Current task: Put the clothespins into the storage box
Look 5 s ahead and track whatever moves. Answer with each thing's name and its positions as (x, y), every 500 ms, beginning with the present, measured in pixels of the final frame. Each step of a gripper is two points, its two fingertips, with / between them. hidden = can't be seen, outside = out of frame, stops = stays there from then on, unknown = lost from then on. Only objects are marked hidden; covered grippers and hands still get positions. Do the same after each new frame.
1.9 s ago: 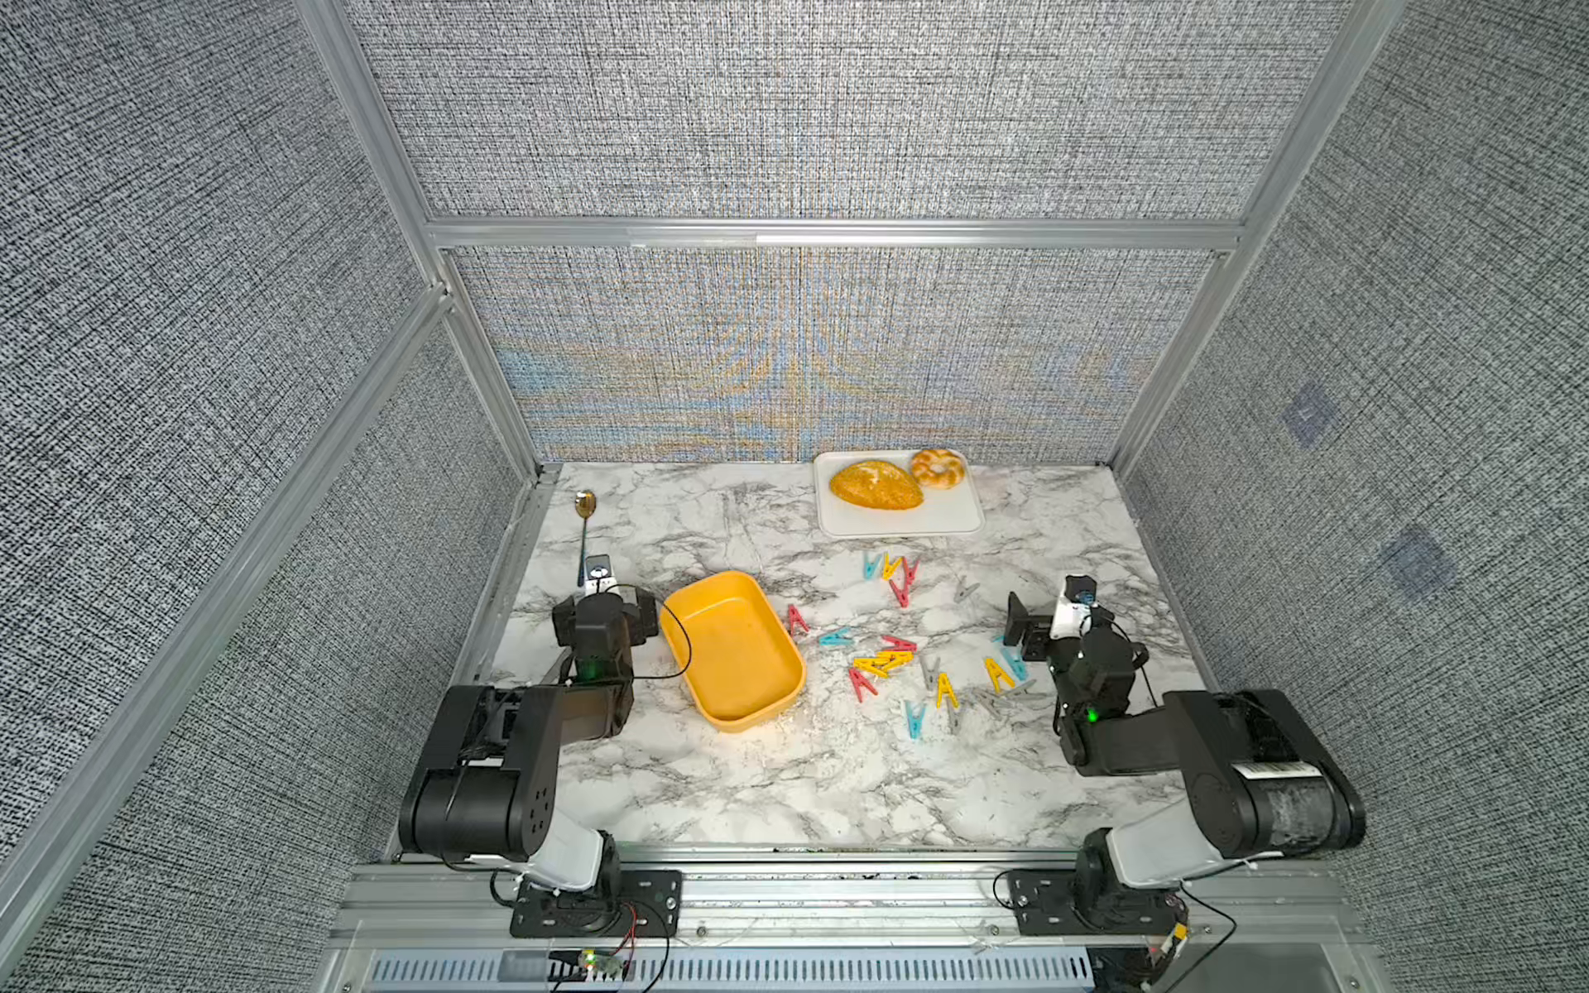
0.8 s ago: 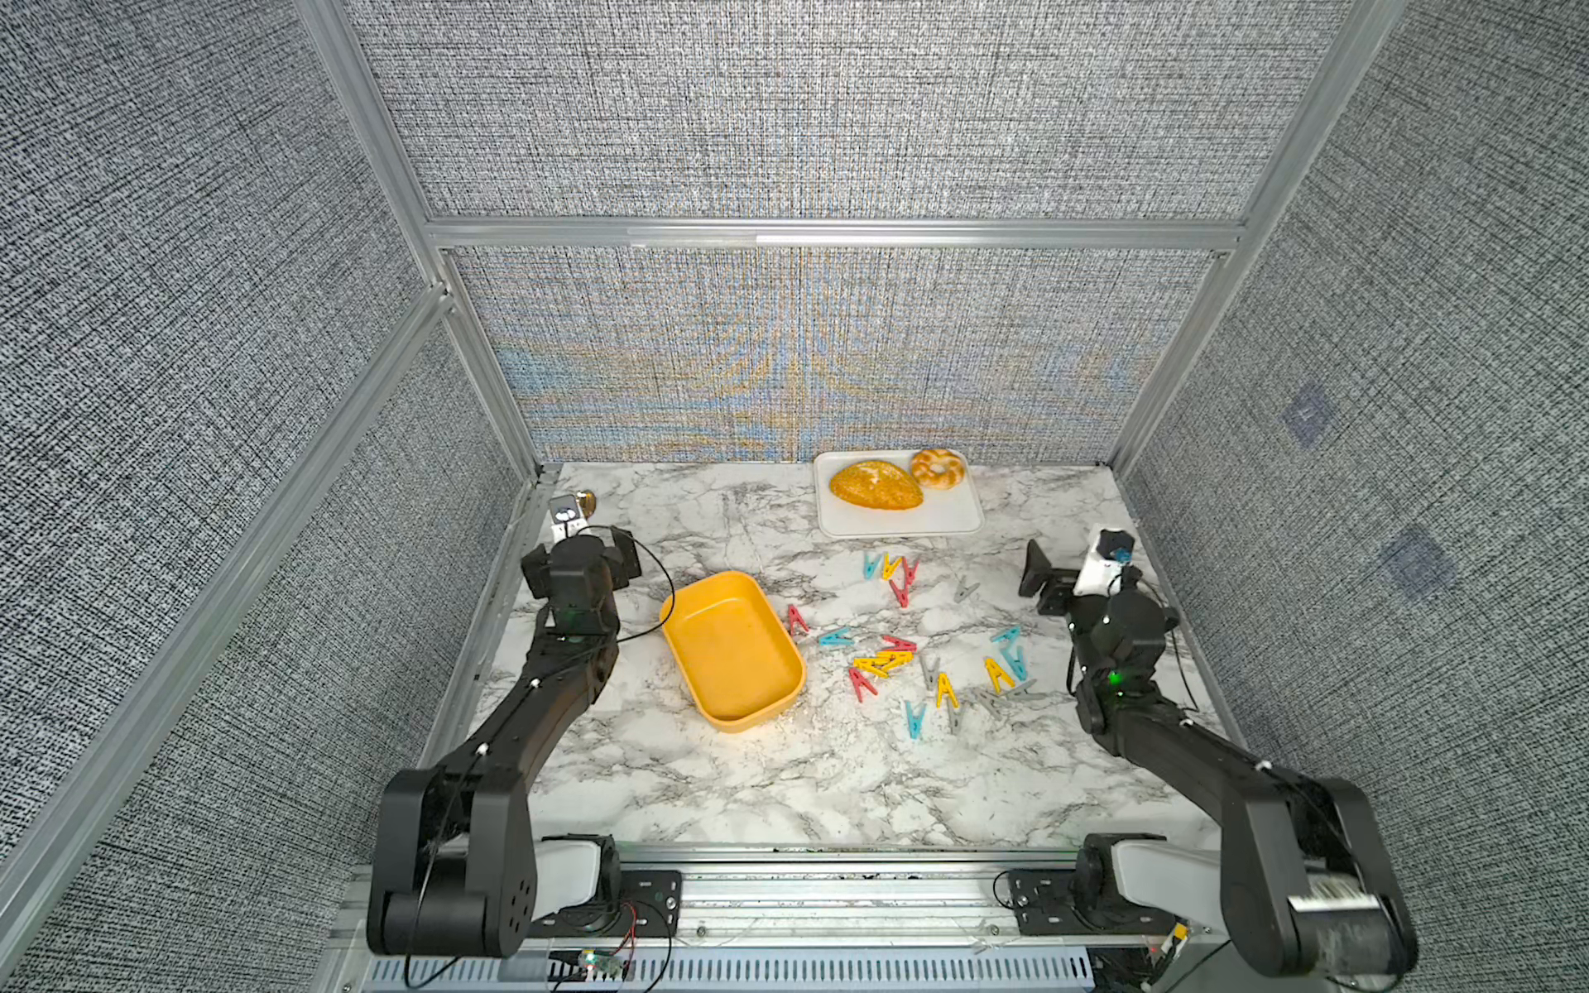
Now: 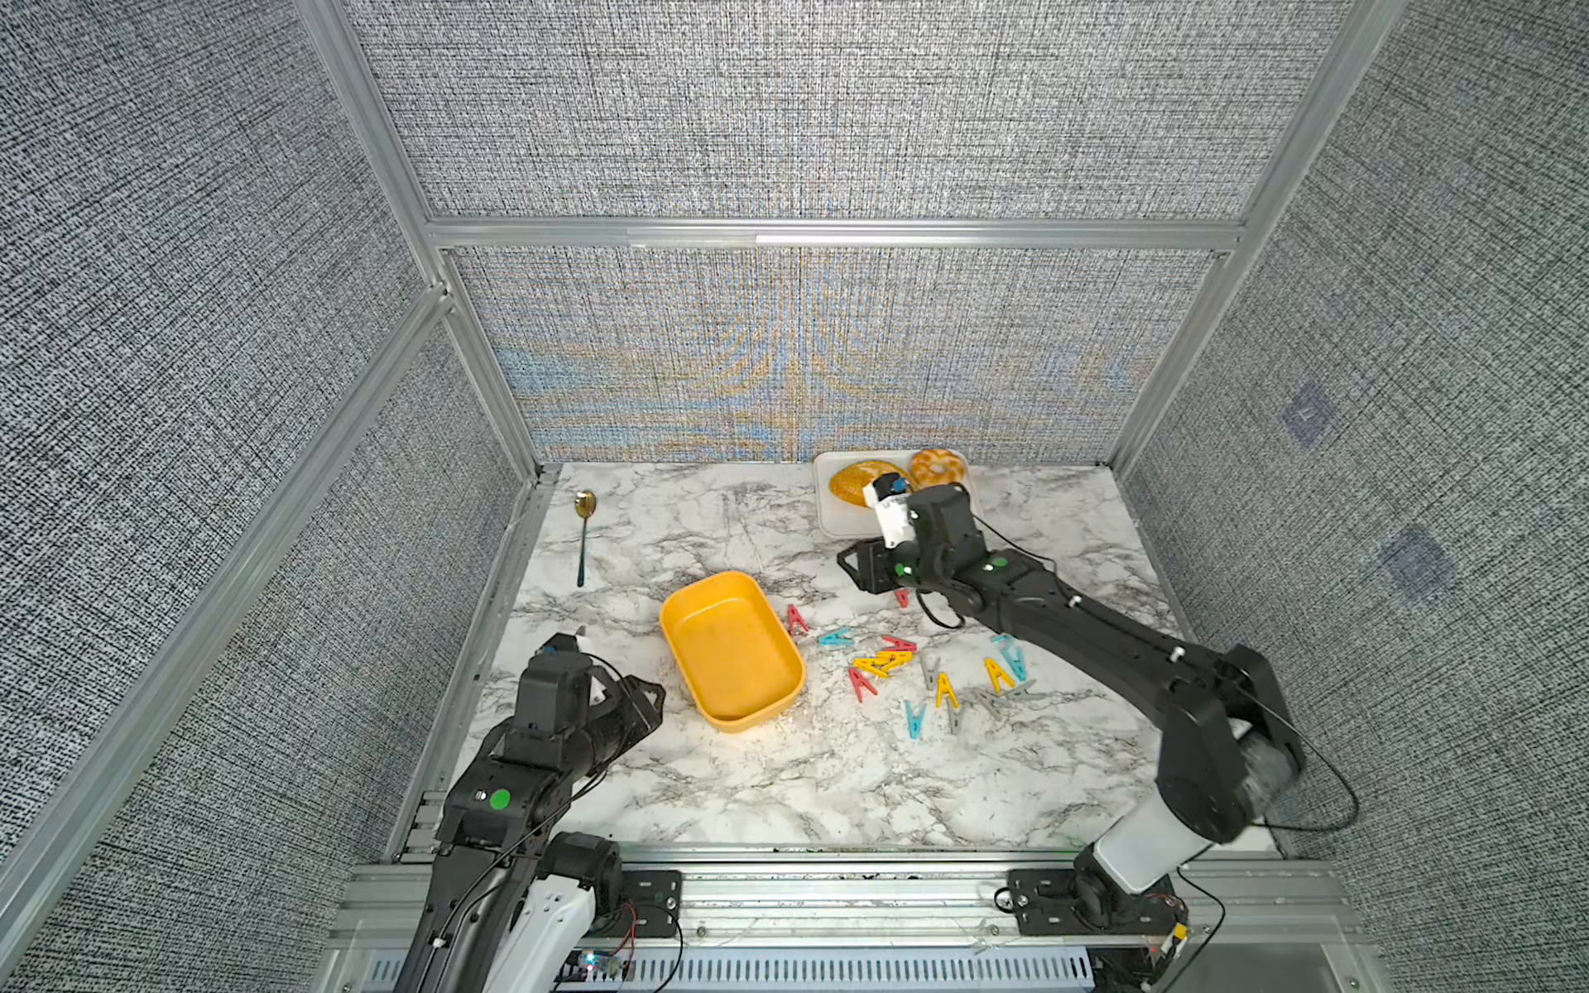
red clothespin: (797, 621) (797, 621) (797, 621) (797, 621) hidden (799, 583) (738, 625) (713, 663) stops
robot's left gripper: (638, 710)/(663, 690) (648, 736)/(672, 714) (654, 733)/(678, 711) (656, 731)/(679, 709) (657, 730)/(680, 708) (660, 683)/(685, 660) (658, 648)/(688, 623) (649, 653)/(679, 628) (694, 645)/(721, 628) (779, 628)/(807, 625) (824, 640)/(852, 642)
robot's right gripper: (841, 556)/(865, 551) (789, 583)/(804, 578) (798, 611)/(809, 606) (799, 621)/(809, 616) (805, 616)/(805, 616) (813, 585)/(815, 585) (745, 624)/(746, 623) (720, 649)/(734, 639) (764, 633)/(782, 623) (869, 616)/(883, 613) (937, 601)/(953, 602)

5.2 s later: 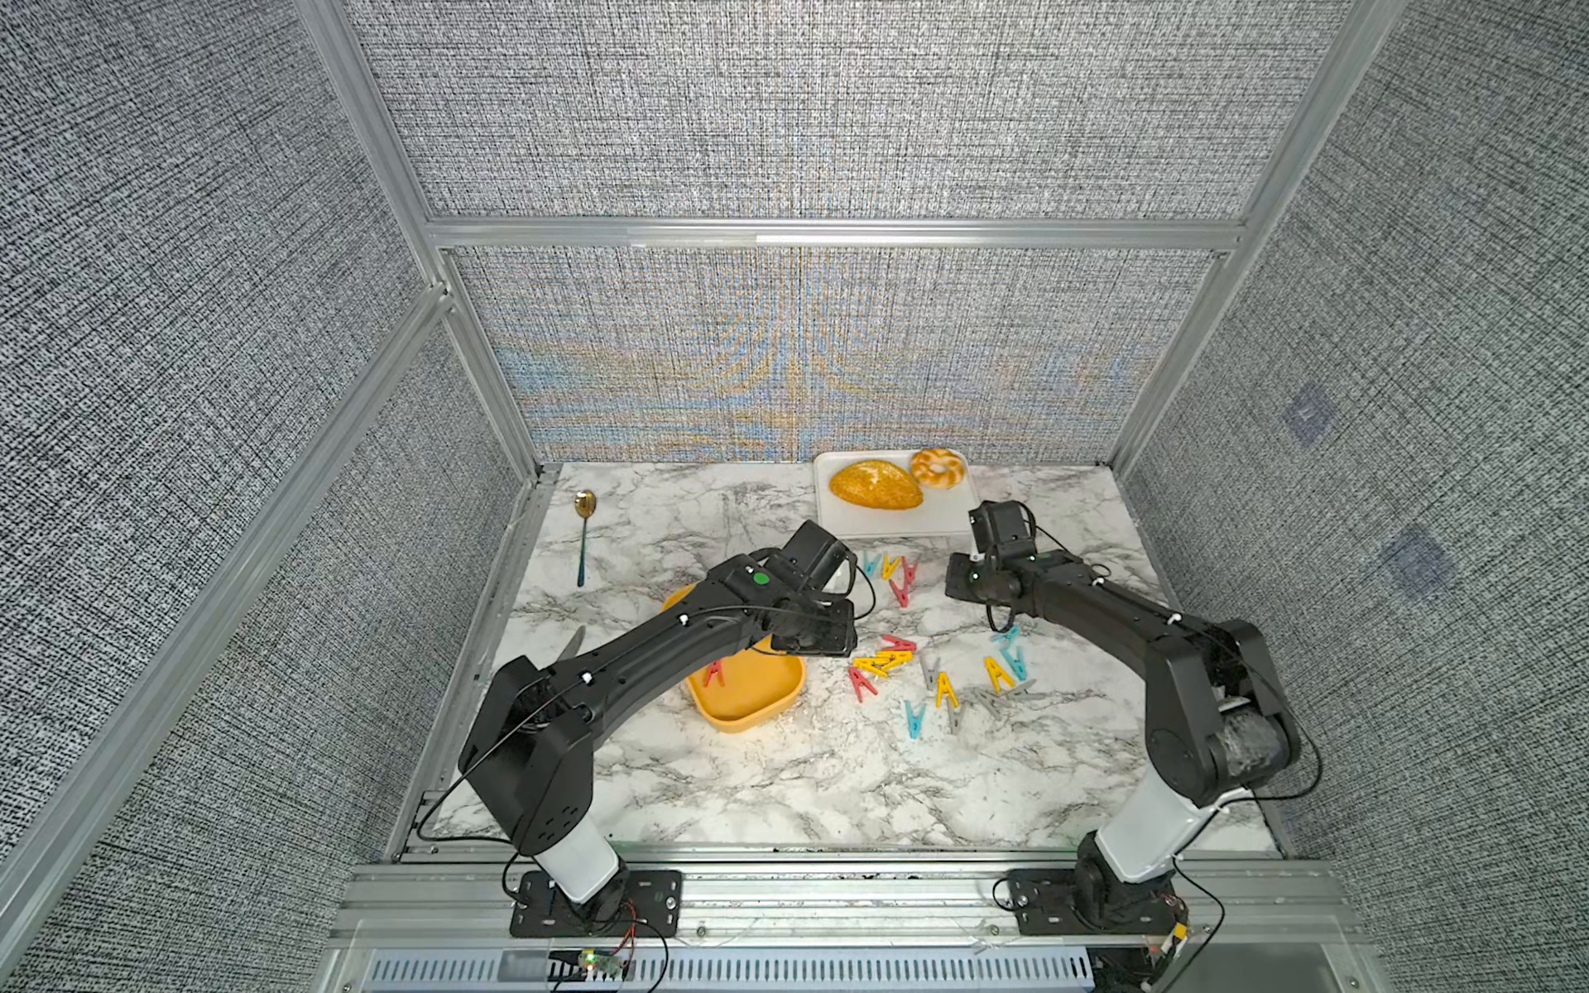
grey clothespin: hidden (961, 591) hidden hidden hidden hidden hidden (751, 686) (755, 693) hidden hidden
robot's left gripper: (829, 642)/(856, 643) (826, 651)/(853, 651) (823, 656)/(851, 657) (822, 652)/(849, 653) (759, 627)/(794, 621) (682, 645)/(721, 628) (658, 674)/(695, 650) (691, 668)/(722, 650) (772, 665)/(803, 659) (857, 676)/(889, 677) (868, 684)/(901, 687)
robot's right gripper: (951, 579)/(968, 582) (959, 565)/(975, 569) (959, 580)/(973, 583) (964, 580)/(965, 580) (896, 578)/(897, 578) (775, 584)/(777, 584) (732, 635)/(738, 633) (742, 634)/(762, 626) (841, 617)/(857, 615) (934, 628)/(950, 630) (936, 656)/(952, 659)

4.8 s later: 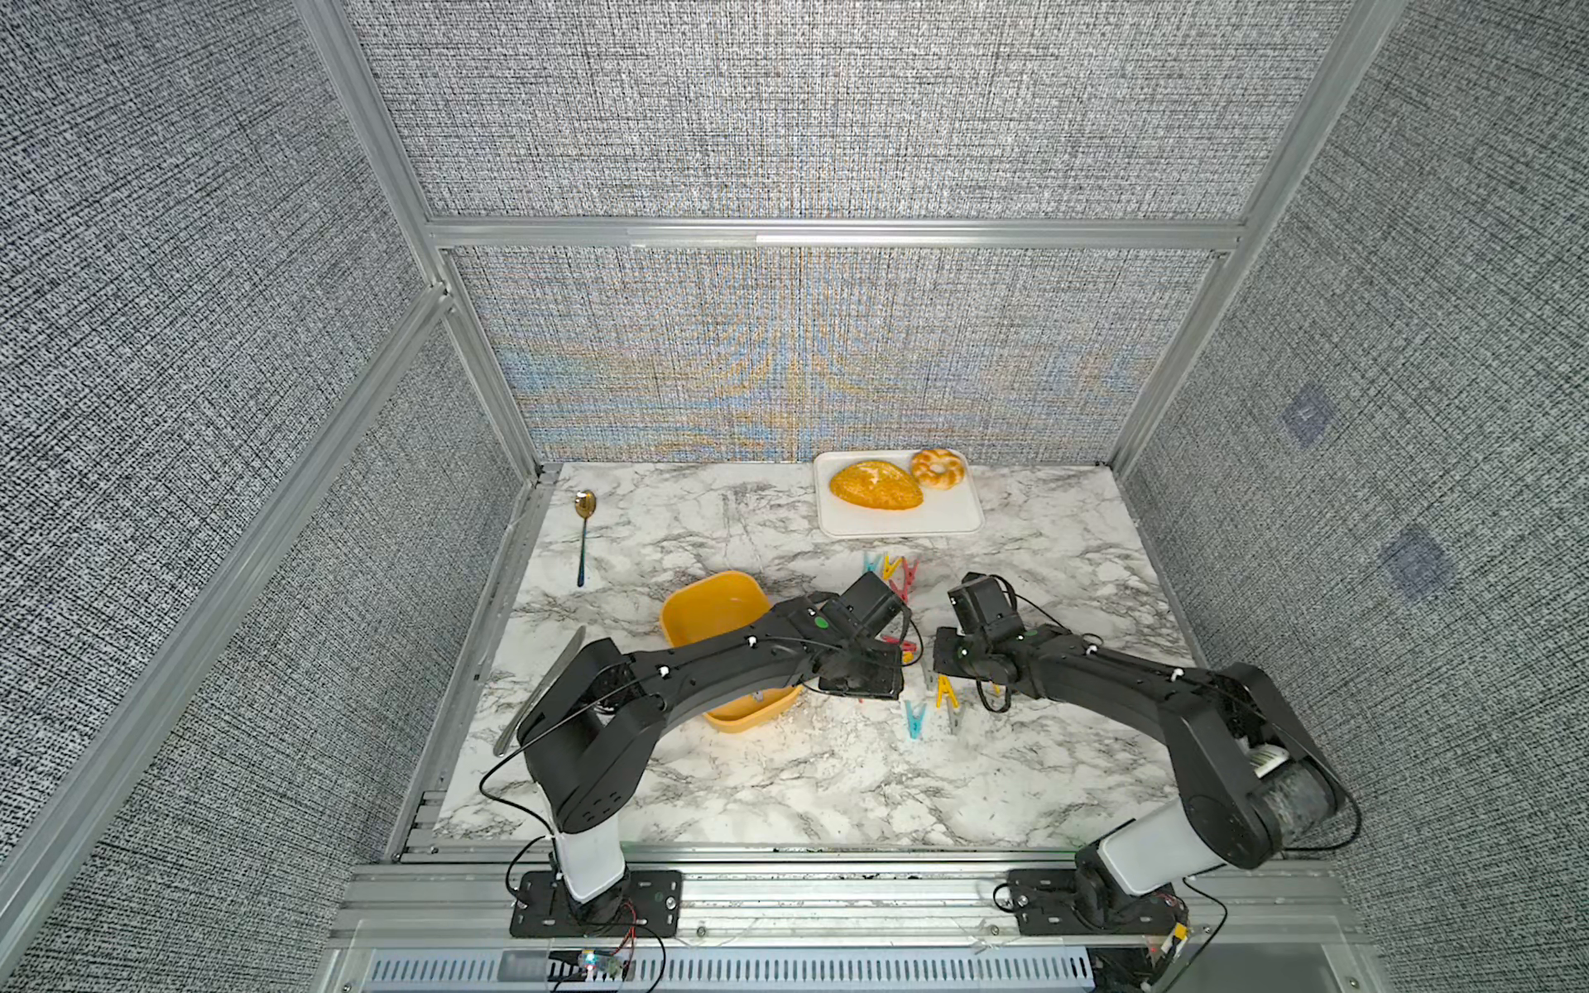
robot's left gripper: (870, 684)/(902, 686) (867, 685)/(899, 687) (861, 684)/(894, 686) (837, 669)/(869, 670) (729, 657)/(769, 650) (705, 681)/(743, 671) (765, 681)/(801, 678) (802, 687)/(837, 686) stops
robot's right gripper: (939, 652)/(955, 654) (933, 654)/(944, 656) (927, 662)/(937, 663) (918, 645)/(920, 645) (800, 607)/(802, 606) (772, 619)/(788, 615) (863, 649)/(878, 647) (908, 691)/(933, 692) (916, 704)/(937, 707) (918, 705)/(930, 707) (915, 698)/(917, 698)

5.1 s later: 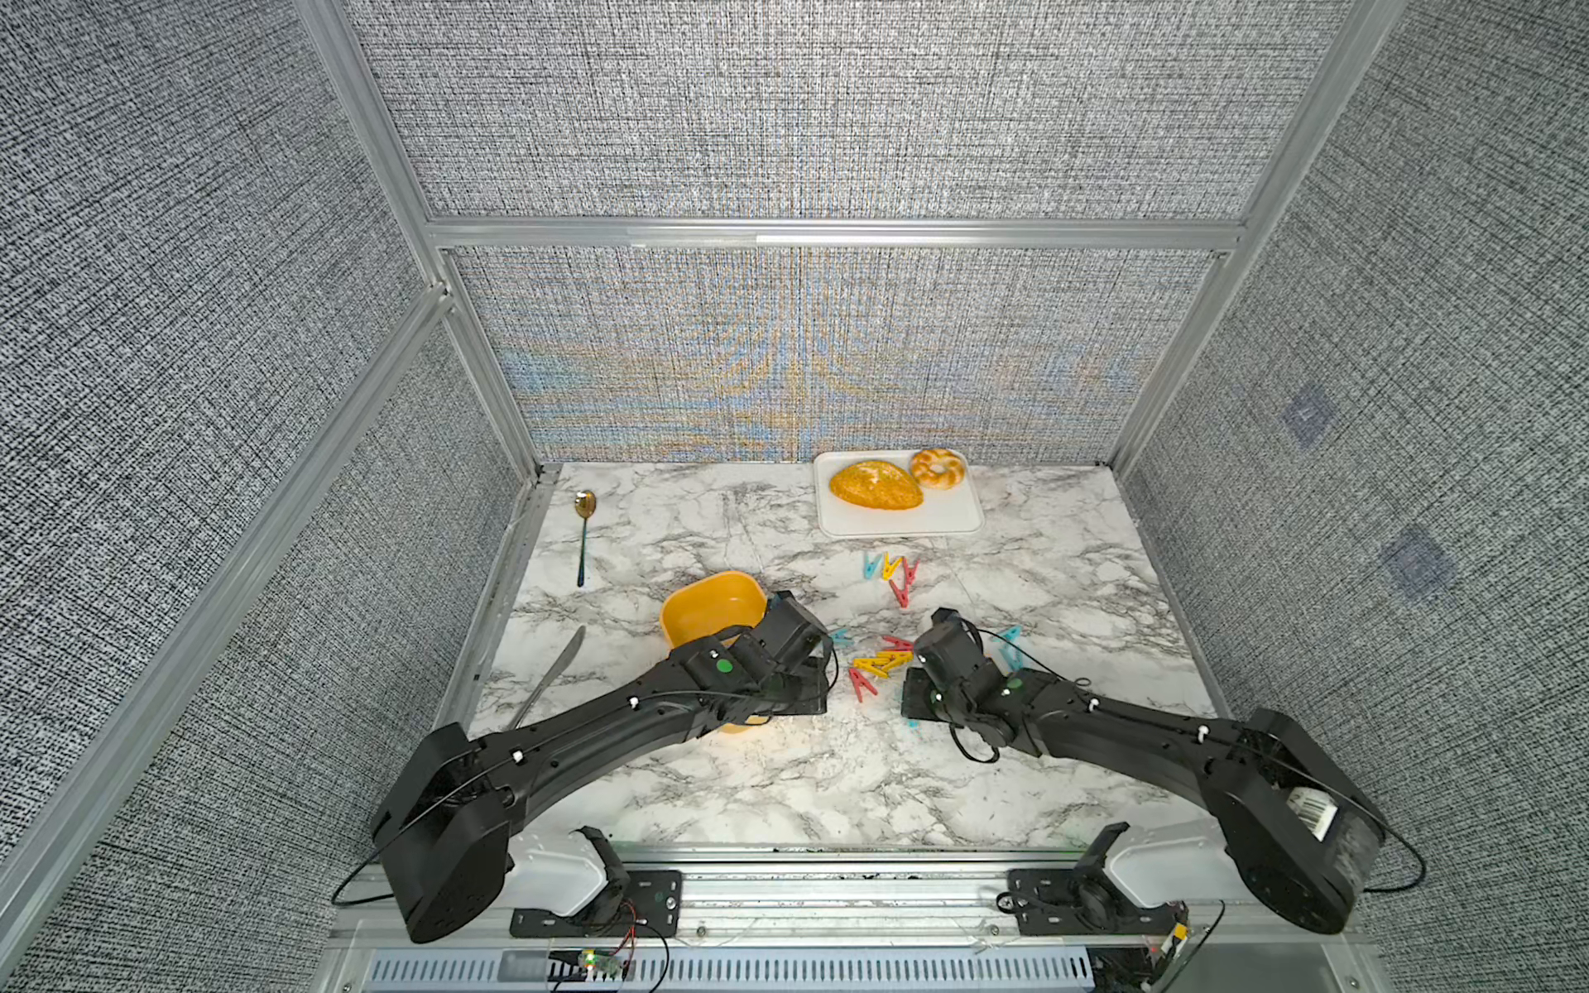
teal clothespin: (909, 710) (802, 638) hidden hidden hidden hidden hidden hidden (735, 670) (735, 670) hidden
red clothespin: (862, 683) (862, 683) (862, 683) (862, 683) (862, 683) hidden hidden (794, 608) (733, 593) (737, 611) (737, 611)
robot's left gripper: (791, 688)/(827, 687) (714, 679)/(754, 672) (700, 692)/(740, 682) (766, 687)/(800, 680) (772, 694)/(807, 686) (766, 694)/(802, 685) (752, 690)/(790, 681) (696, 665)/(736, 646) (676, 644)/(710, 620) (698, 651)/(729, 629) (760, 685)/(794, 672)
robot's right gripper: (910, 689)/(911, 690) (801, 619)/(802, 618) (759, 600)/(773, 598) (853, 638)/(869, 636) (860, 698)/(875, 694) (853, 693)/(865, 690) (846, 677)/(848, 677) (794, 619)/(796, 618) (725, 598)/(741, 592) (771, 592)/(789, 587) (870, 646)/(889, 644)

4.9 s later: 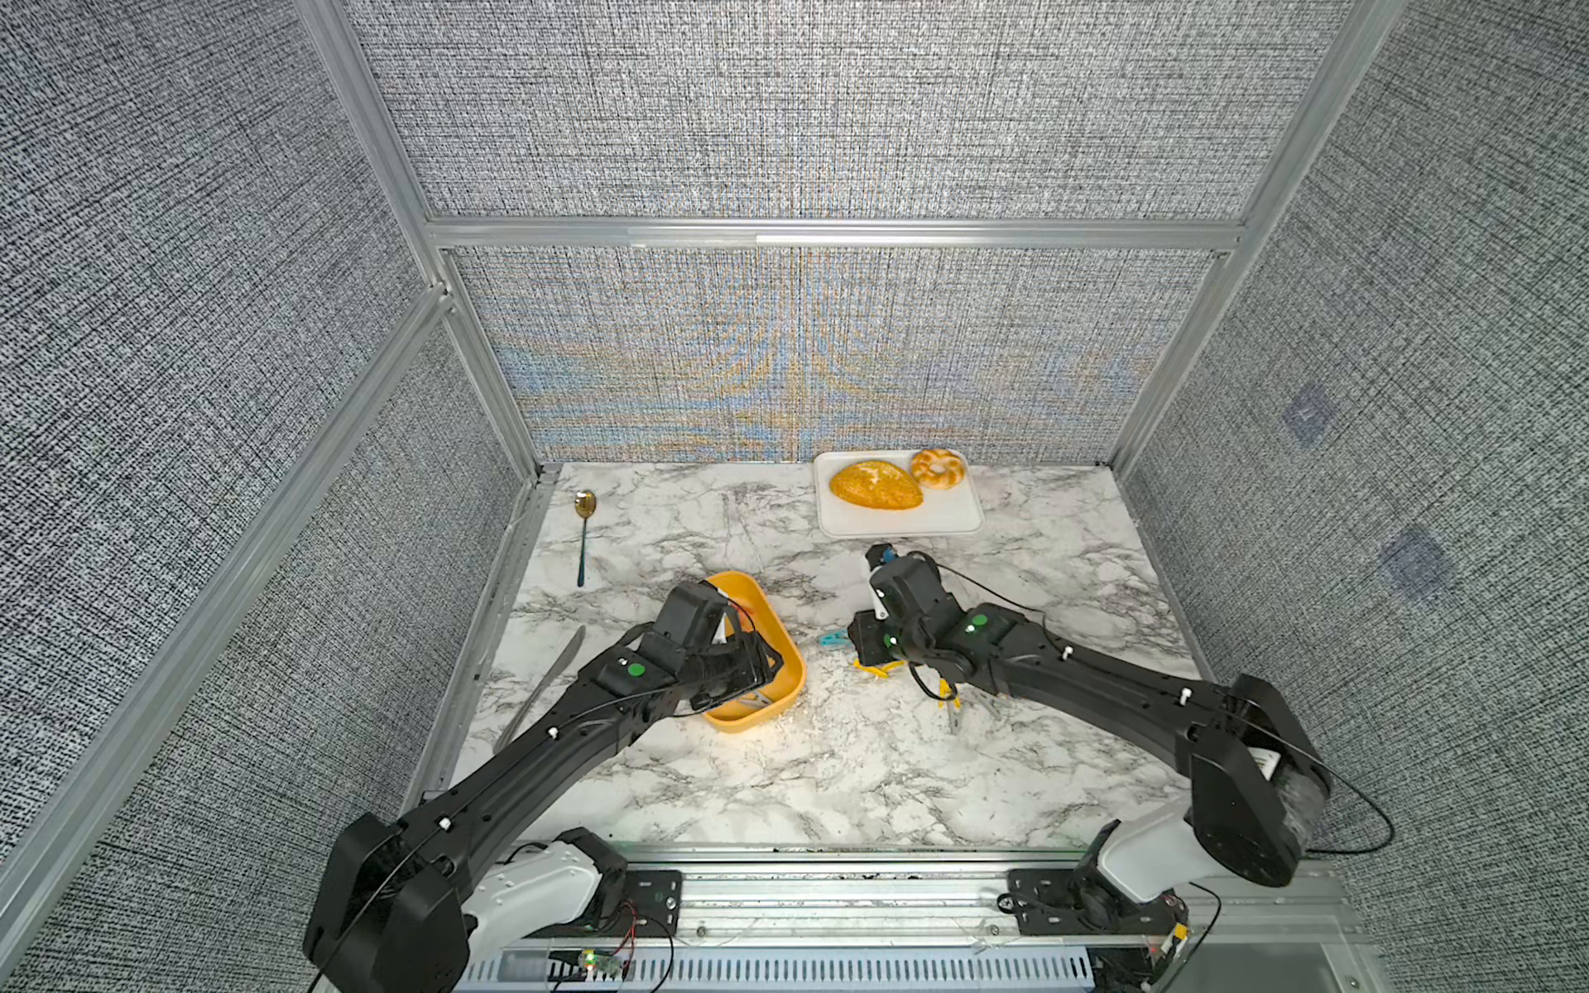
yellow clothespin: (948, 690) hidden hidden hidden hidden (883, 622) (771, 626) (776, 665) hidden hidden hidden
robot's left gripper: (748, 676)/(781, 661) (801, 692)/(836, 682) (812, 691)/(847, 682) (810, 694)/(844, 685) (809, 695)/(843, 686) (759, 659)/(798, 645) (684, 663)/(725, 642) (682, 675)/(724, 653) (757, 677)/(793, 664) (835, 695)/(871, 687) (861, 703)/(896, 697)
robot's right gripper: (850, 632)/(869, 629) (923, 696)/(940, 696) (928, 701)/(946, 701) (930, 699)/(943, 699) (932, 683)/(933, 683) (888, 633)/(890, 633) (747, 642)/(748, 642) (756, 650)/(773, 642) (877, 669)/(891, 666) (942, 700)/(956, 700) (947, 704)/(953, 703)

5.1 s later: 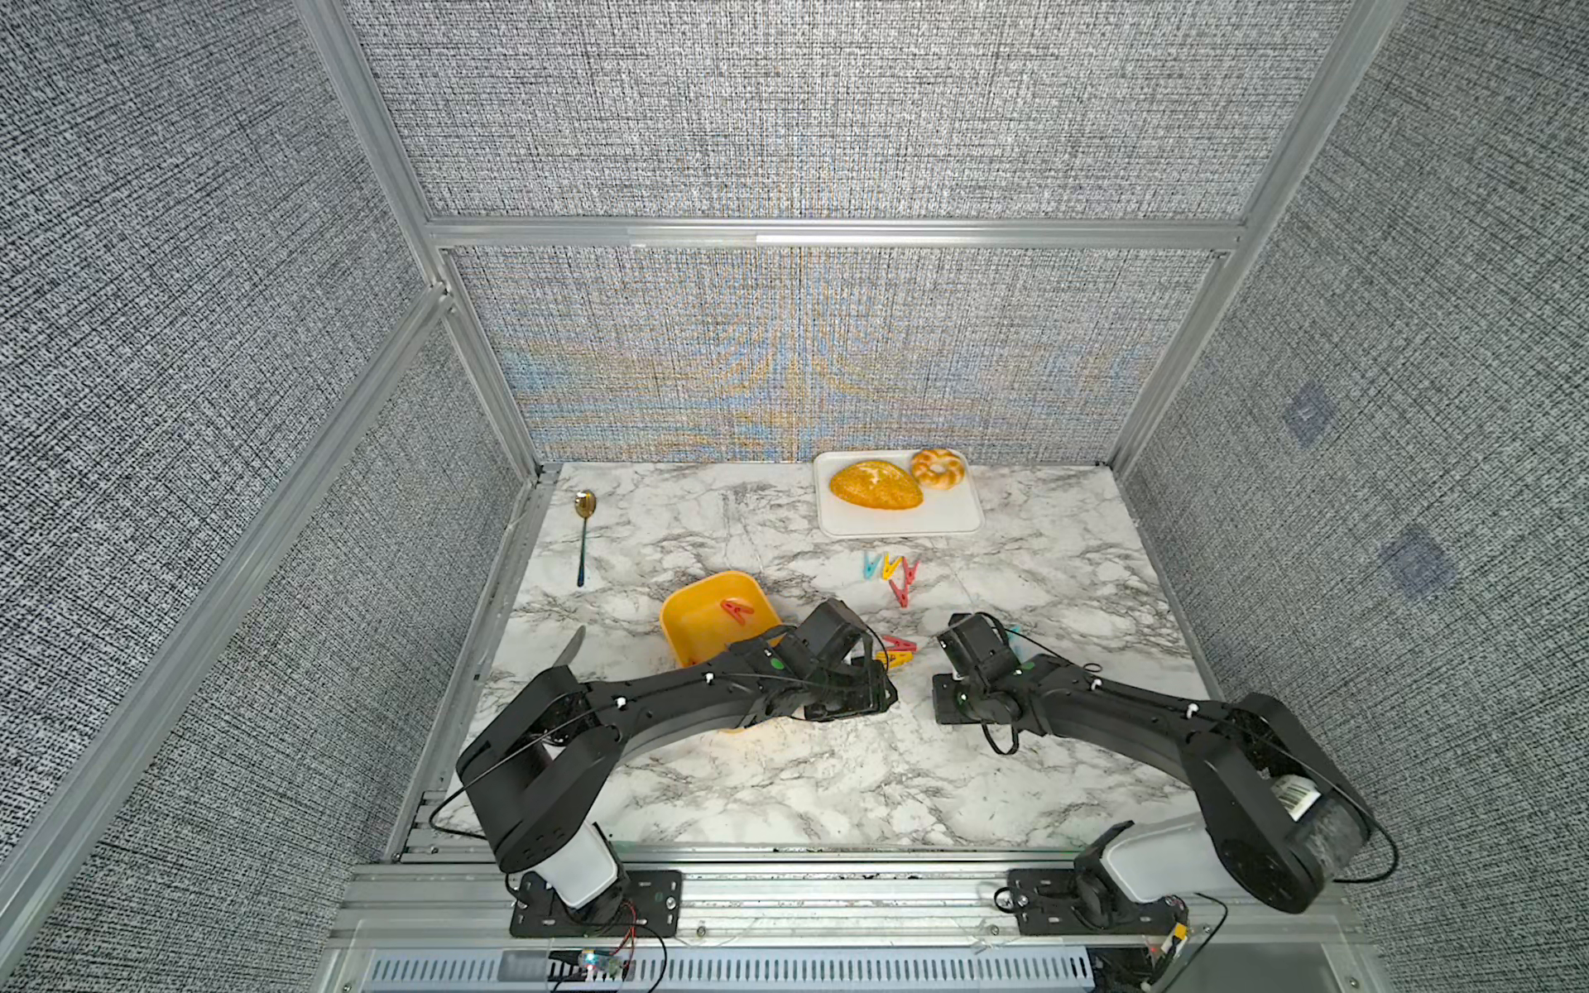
red clothespin: (909, 571) (909, 571) (909, 571) hidden hidden (909, 571) (909, 571) (909, 571) hidden hidden (809, 586)
robot's left gripper: (861, 702)/(896, 696) (821, 662)/(858, 654) (720, 658)/(760, 639) (688, 682)/(729, 660) (738, 676)/(774, 660) (801, 682)/(837, 671) (814, 682)/(849, 672) (812, 685)/(847, 675) (812, 685)/(847, 675) (791, 667)/(829, 657) (714, 657)/(754, 638)
robot's right gripper: (947, 701)/(949, 701) (904, 642)/(906, 642) (779, 612)/(781, 611) (748, 605)/(765, 599) (843, 601)/(861, 599) (911, 581)/(926, 583) (916, 546)/(925, 548) (916, 561)/(926, 563) (917, 564)/(921, 565) (921, 568)/(923, 568) (821, 573)/(822, 573)

